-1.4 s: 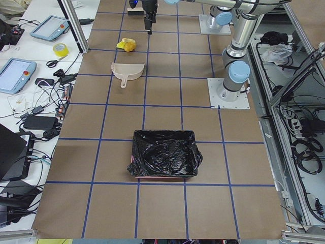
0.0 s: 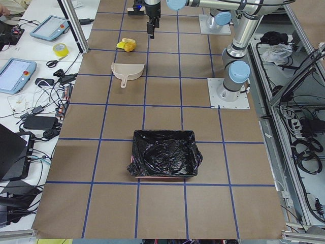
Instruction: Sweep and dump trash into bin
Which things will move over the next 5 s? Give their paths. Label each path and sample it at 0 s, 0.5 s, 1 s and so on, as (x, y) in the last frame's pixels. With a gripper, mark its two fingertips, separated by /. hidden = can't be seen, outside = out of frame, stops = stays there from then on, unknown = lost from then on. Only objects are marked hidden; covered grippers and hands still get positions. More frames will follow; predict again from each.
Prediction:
hand brush with black bristles: (139, 11) (139, 11) (139, 11) (139, 11) (139, 11) (139, 11) (139, 10) (139, 10) (137, 13) (135, 17) (134, 24)
robot's left gripper: (152, 39)/(157, 29) (145, 51)/(156, 44) (132, 61)/(147, 62) (118, 70)/(133, 73) (116, 78)/(130, 78) (118, 81)/(131, 80) (119, 83)/(131, 82) (123, 83)/(127, 83) stops
robot's right gripper: outside outside (150, 2)/outside (153, 10)/(151, 4) (154, 11)/(152, 6) (154, 11)/(153, 7) (153, 11)/(153, 8) (153, 10)/(153, 8) (151, 11)/(151, 9) (149, 18)/(150, 15) (151, 28)/(151, 25)

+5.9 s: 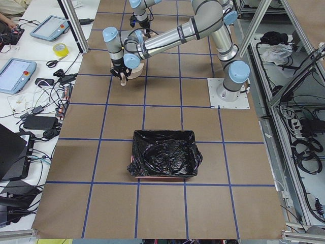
hand brush with black bristles: (132, 39) (132, 44) (133, 49) (134, 56) (136, 62) (135, 55) (133, 49) (132, 44) (131, 40) (130, 46) (128, 51)
robot's right gripper: (149, 39)/(150, 36) (149, 43)/(149, 40) (148, 49)/(148, 47) (149, 58)/(149, 55) (150, 67)/(151, 64) (150, 68)/(151, 65) (149, 57)/(149, 54) (151, 48)/(151, 45) (144, 42)/(144, 40) (138, 47)/(138, 45) (139, 52)/(139, 50)

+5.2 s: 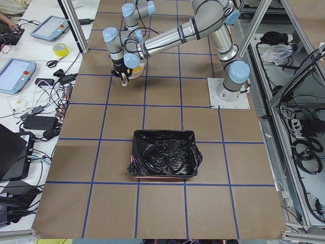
beige dustpan: (127, 71) (127, 71) (127, 71) (127, 71) (125, 69) (126, 74) (129, 83) (141, 105) (153, 128) (160, 147) (162, 163)
hand brush with black bristles: (128, 54) (129, 54) (129, 50) (127, 44) (123, 33) (124, 21) (127, 9) (131, 9) (135, 9) (138, 10) (139, 10)
oval orange bread roll: (135, 68) (135, 68) (135, 68) (135, 68) hidden hidden hidden hidden (169, 137) (171, 145) (174, 160)
croissant: hidden hidden hidden hidden hidden hidden (128, 78) (140, 102) (151, 126) (157, 145) (157, 159)
robot's left gripper: (123, 82)/(128, 81) (124, 82)/(128, 81) (124, 82)/(128, 81) (124, 82)/(129, 81) (123, 80)/(127, 80) (121, 85)/(126, 84) (125, 99)/(130, 99) (132, 122)/(138, 122) (143, 161)/(150, 164) (138, 177)/(144, 181) (132, 181)/(138, 186)
robot's right gripper: (141, 56)/(141, 54) (143, 61)/(143, 59) (142, 60)/(144, 58) (143, 58)/(144, 56) (139, 40)/(140, 38) (139, 19)/(140, 17) (144, 8)/(144, 6) (149, 9)/(149, 8) (151, 10)/(151, 8) stops

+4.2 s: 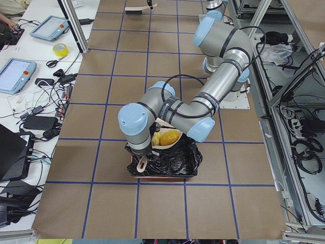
beige dustpan: (159, 139) (161, 155) (163, 170) (170, 168) (171, 166) (173, 162) (165, 144) (157, 125) (147, 106) (131, 84) (124, 73)
oval orange bread roll: (169, 137) (172, 152) (175, 164) (176, 143) stops
yellow sponge wedge: hidden hidden (155, 152) (168, 145) hidden hidden hidden hidden (166, 165) stops
croissant: (157, 138) (157, 152) (158, 164) (168, 158) (175, 160) (180, 162) (180, 164) stops
robot's left gripper: (141, 172)/(147, 176) (134, 180)/(140, 185) (134, 178)/(140, 183) (141, 172)/(148, 177) (148, 166)/(154, 170) (151, 159)/(157, 163) (152, 151)/(159, 155) (141, 132)/(147, 136) (124, 109)/(130, 111) (116, 94)/(122, 96) (112, 84)/(117, 85)
robot's right gripper: (152, 10)/(152, 8) (153, 10)/(153, 8) (153, 10)/(153, 8) (154, 11)/(154, 8) (154, 12)/(154, 7) (149, 3)/outside outside outside outside outside outside

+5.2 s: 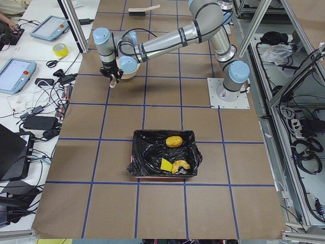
beige dustpan: (122, 70) (126, 72) (126, 73) (125, 74) (125, 77) stops
robot's left gripper: (113, 82)/(117, 82) (116, 83)/(121, 83) (117, 83)/(122, 83) (118, 85)/(123, 84) (118, 88)/(124, 88) (117, 79)/(126, 78) (125, 56)/(134, 54) (134, 40)/(143, 38) (141, 37)/(147, 32) (145, 38)/(147, 31) (146, 38)/(148, 29)

